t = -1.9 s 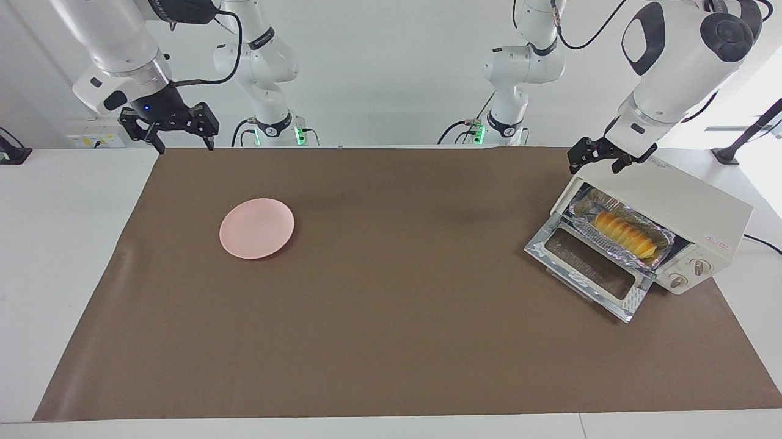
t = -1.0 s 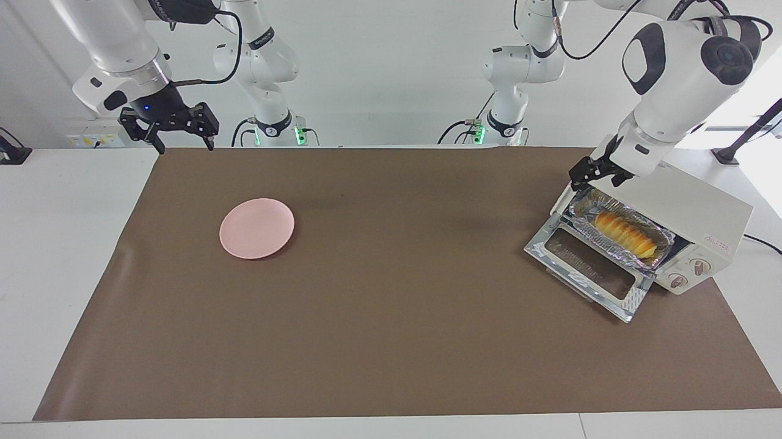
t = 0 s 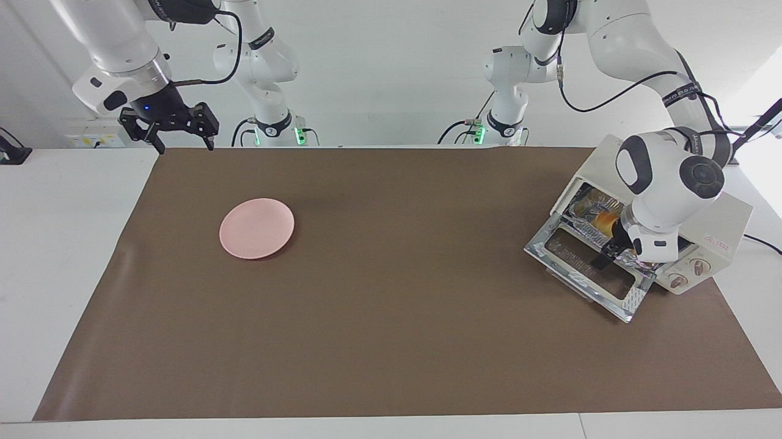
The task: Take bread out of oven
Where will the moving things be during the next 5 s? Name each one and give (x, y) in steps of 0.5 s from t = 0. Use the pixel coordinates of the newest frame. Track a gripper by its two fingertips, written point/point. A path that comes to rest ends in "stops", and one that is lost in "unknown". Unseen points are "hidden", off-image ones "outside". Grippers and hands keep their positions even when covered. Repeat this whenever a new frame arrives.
foil tray: (621, 227) (615, 229) (586, 241) (501, 244) (425, 249) stops
yellow bread loaf: (626, 235) (620, 238) (592, 252) (503, 255) (423, 257) stops
robot's left gripper: (599, 265)/(620, 242) (595, 259)/(606, 246) (581, 257)/(581, 257) (466, 256)/(467, 256) (397, 253)/(397, 253) (414, 254)/(434, 251) (553, 212)/(588, 200) (586, 171)/(621, 163) (579, 170)/(616, 164) (576, 169)/(613, 164) (572, 166)/(610, 161)
robot's right gripper: (163, 150)/(209, 147) (163, 150)/(209, 147) (163, 150)/(209, 147) (163, 150)/(209, 147) (163, 150)/(209, 147) (160, 150)/(206, 147) (161, 149)/(207, 146) (174, 157)/(219, 153) (283, 199)/(322, 200) (350, 230)/(386, 236) (373, 259)/(407, 266)

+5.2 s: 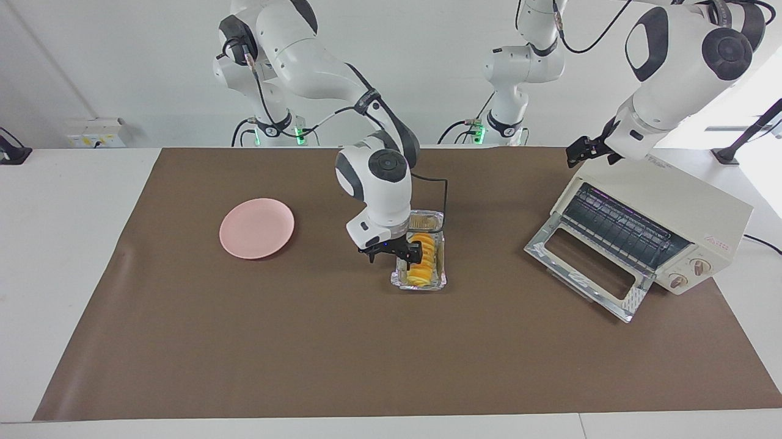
foil tray: (419, 250) (419, 250) (416, 250) (394, 255) (318, 280) (268, 303) (253, 318) (252, 321) stops
yellow bread loaf: (420, 260) (420, 260) (417, 259) (395, 265) (321, 291) (273, 314) (260, 328) (259, 329) stops
robot's right gripper: (373, 262)/(407, 268) (377, 265)/(403, 270) (390, 269)/(391, 270) (376, 270)/(377, 270) (282, 304)/(282, 304) (230, 337)/(230, 337) (227, 345)/(227, 345) (209, 338)/(238, 337) (233, 334)/(273, 331) (242, 333)/(279, 330) (234, 329)/(273, 327)

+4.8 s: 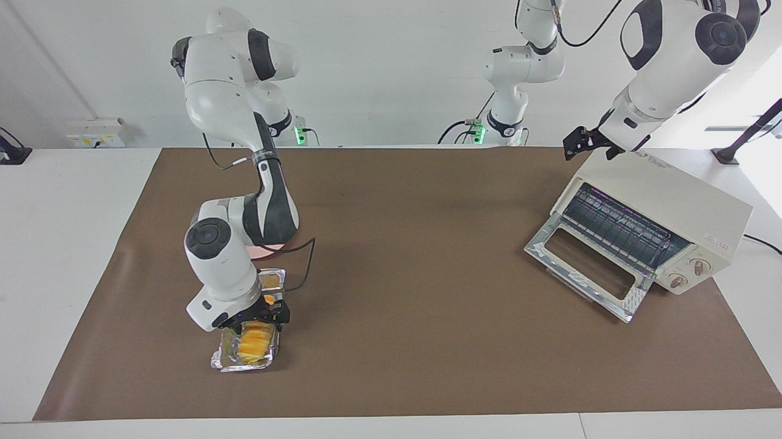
yellow bread loaf: (257, 328) (250, 328) (248, 328) (248, 328) (248, 328) (248, 328) (245, 327) (234, 300) (241, 227) (255, 220) (261, 230)
robot's right gripper: (240, 332)/(278, 329) (226, 328)/(265, 327) (224, 328)/(263, 326) (228, 327)/(266, 326) (216, 328)/(255, 327) (225, 332)/(260, 331) (238, 333)/(247, 333) (228, 305)/(232, 305) (236, 229)/(240, 229) (254, 219)/(258, 219) (259, 232)/(262, 232)

